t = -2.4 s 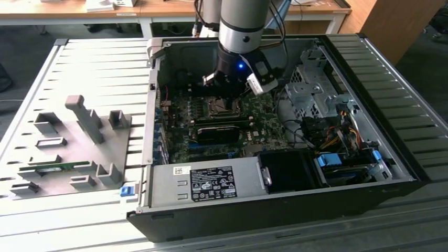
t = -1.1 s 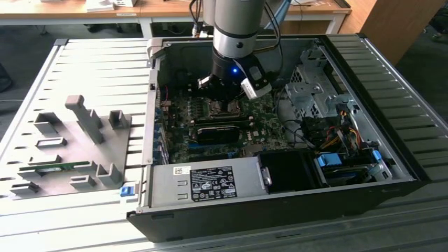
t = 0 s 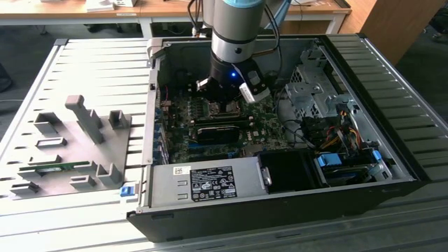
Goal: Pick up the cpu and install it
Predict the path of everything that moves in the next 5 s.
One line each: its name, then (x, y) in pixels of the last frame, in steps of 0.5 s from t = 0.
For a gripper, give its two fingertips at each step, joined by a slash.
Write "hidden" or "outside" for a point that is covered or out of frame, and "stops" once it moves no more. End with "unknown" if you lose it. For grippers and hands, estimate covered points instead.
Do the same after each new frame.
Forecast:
gripper: (224, 114)/(224, 114) (223, 114)/(222, 114) (222, 116)/(222, 116) (222, 117)/(221, 117) (222, 119)/(221, 119) (221, 119)/(221, 119) (220, 118)/(219, 118) (218, 119)/(218, 119) (217, 119)/(217, 120) stops

